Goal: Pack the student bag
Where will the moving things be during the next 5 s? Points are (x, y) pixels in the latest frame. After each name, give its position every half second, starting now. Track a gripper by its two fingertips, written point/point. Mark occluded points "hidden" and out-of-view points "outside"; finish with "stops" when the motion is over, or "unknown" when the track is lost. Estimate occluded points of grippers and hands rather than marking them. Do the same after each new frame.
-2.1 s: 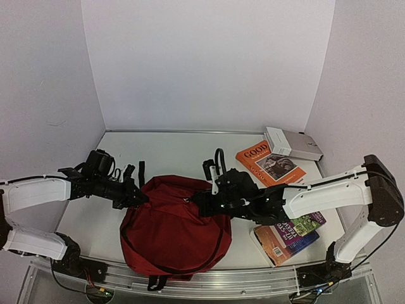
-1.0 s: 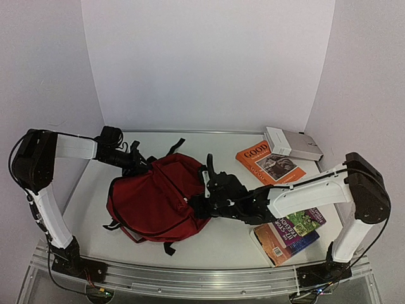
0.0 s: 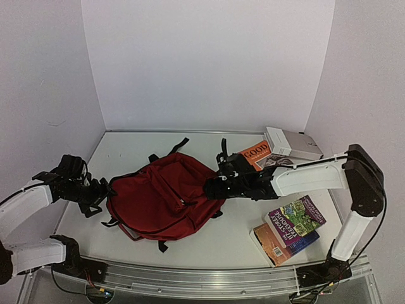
red backpack: (165, 198) (172, 197) (179, 195) (182, 194) (178, 194) (186, 188) (196, 182) (196, 183) (196, 185) (197, 196) (198, 202)
robot's left gripper: (101, 209)/(116, 193) (116, 205)/(116, 205) (148, 218)/(149, 217) (143, 206)/(160, 198) (125, 194)/(142, 181) (123, 199)/(140, 185) (124, 204)/(139, 188) (131, 205)/(144, 188) (136, 207)/(150, 190) (142, 206)/(153, 192) (148, 207)/(153, 201)
robot's right gripper: (204, 189)/(224, 187) (213, 196)/(222, 196) (212, 169)/(220, 169) (222, 170)/(242, 172) (202, 207)/(219, 210) (220, 202)/(221, 202) (214, 165)/(233, 166) (177, 202)/(189, 195) (187, 223)/(189, 222) (200, 248)/(202, 247) (173, 225)/(182, 218)

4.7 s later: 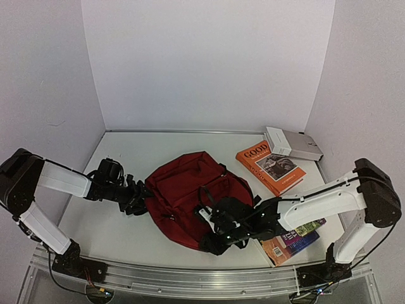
red backpack: (197, 201) (199, 202) (199, 203) (198, 203) (198, 203) (198, 202) (196, 201) (192, 200) (188, 198) (179, 192) (177, 191)
robot's left gripper: (144, 207)/(154, 195) (151, 204)/(151, 203) (149, 196)/(149, 196) (148, 198)/(148, 198) (149, 200)/(149, 200) (148, 201)/(148, 201) (146, 203)/(146, 203) (143, 202)/(143, 202) (138, 201)/(138, 201) (131, 198)/(131, 198) (119, 185)/(131, 178)
robot's right gripper: (199, 247)/(205, 242) (163, 221)/(171, 213) (157, 219)/(165, 211) (161, 216)/(168, 208) (168, 213)/(171, 210) (172, 211)/(172, 211) (187, 210)/(187, 210) (193, 216)/(194, 216) (199, 216)/(200, 216) (213, 212)/(213, 212) (218, 208)/(219, 208)

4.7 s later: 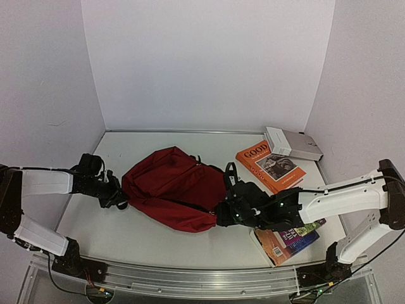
red backpack: (176, 190) (177, 192) (179, 193) (180, 194) (180, 196) (181, 197) (180, 200) (177, 203) (175, 203) (175, 204) (173, 206)
robot's left gripper: (127, 197)/(128, 196) (146, 176)/(157, 175) (196, 196)/(203, 204) (204, 208)/(208, 213) (209, 214)/(209, 214) (196, 210)/(196, 211) (175, 215)/(175, 215) (169, 209)/(177, 212) (212, 197)/(231, 207) (216, 201)/(219, 202) (210, 205)/(210, 205)
robot's right gripper: (217, 209)/(217, 209) (216, 206)/(216, 206) (218, 207)/(218, 207) (218, 205)/(218, 205) (218, 203)/(218, 203) (226, 199)/(227, 199) (236, 186)/(236, 186) (227, 187)/(227, 187) (225, 184)/(225, 184) (225, 183)/(225, 183) (227, 179)/(227, 179)

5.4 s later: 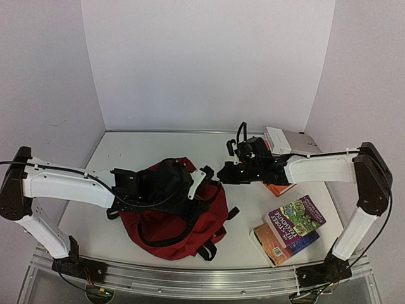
red backpack: (173, 210) (173, 211) (174, 210) (175, 208) (175, 208) (175, 208) (175, 208) (175, 207) (176, 204) (178, 195) (180, 190)
robot's left gripper: (208, 210)/(208, 210) (209, 210)/(209, 210) (206, 203)/(206, 203) (215, 198)/(218, 198) (209, 201)/(220, 203) (204, 200)/(212, 201) (199, 196)/(200, 196) (166, 163)/(167, 163) (159, 158)/(160, 158) (143, 151)/(143, 151) (120, 150)/(120, 150)
robot's right gripper: (219, 175)/(219, 175) (211, 179)/(211, 179) (208, 177)/(211, 177) (228, 174)/(239, 176) (233, 178)/(245, 181) (233, 180)/(245, 183) (234, 181)/(247, 185) (227, 208)/(241, 212) (219, 218)/(225, 220) (230, 185)/(230, 185) (236, 174)/(236, 174)

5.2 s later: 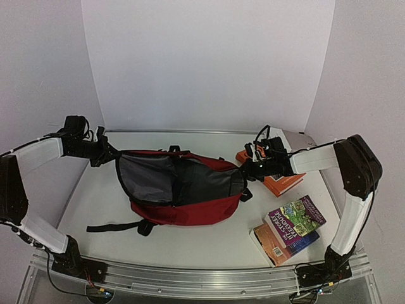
grey and white book: (293, 143) (293, 143) (293, 143) (293, 143) (293, 143) (293, 143) (291, 141) (277, 141) (260, 142) (242, 142) (233, 142)
robot's left gripper: (119, 154)/(119, 154) (133, 167)/(134, 167) (139, 177)/(142, 174) (127, 160)/(139, 148) (107, 153)/(120, 138) (101, 155)/(115, 140) (95, 157)/(111, 142) (93, 158)/(108, 143) (108, 161)/(118, 146) (153, 162)/(162, 151) (185, 154)/(194, 147)
robot's right gripper: (236, 174)/(236, 174) (242, 168)/(250, 172) (276, 142)/(288, 152) (300, 139)/(310, 156) (297, 143)/(303, 161) (296, 143)/(298, 160) (295, 142)/(295, 153) (298, 132)/(297, 140) (295, 110)/(296, 117) (263, 129)/(265, 136) (247, 133)/(247, 139)

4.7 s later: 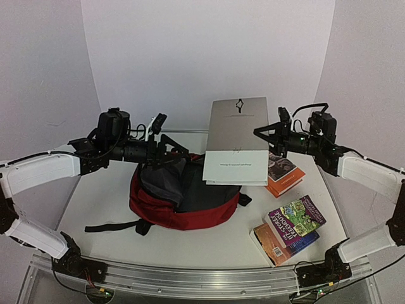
grey and white book: (237, 142) (230, 142) (224, 143) (217, 140) (204, 126) (194, 109) (195, 107) (196, 108) (208, 107) (227, 137) (232, 165)
robot's left gripper: (178, 160)/(187, 152) (189, 156)/(198, 149) (197, 144)/(200, 138) (195, 142)/(197, 138) (181, 129)/(183, 123) (174, 112)/(175, 107) (177, 113)/(177, 108) (177, 112)/(177, 106) (156, 142)/(165, 125) (131, 185)/(144, 167) (143, 186)/(151, 173)
robot's right gripper: (255, 132)/(256, 139) (243, 132)/(243, 138) (239, 133)/(238, 139) (235, 132)/(234, 140) (238, 126)/(240, 142) (237, 125)/(231, 143) (222, 120)/(218, 131) (218, 120)/(216, 125) (229, 120)/(229, 124) (247, 147)/(250, 151) (252, 173)/(256, 177)

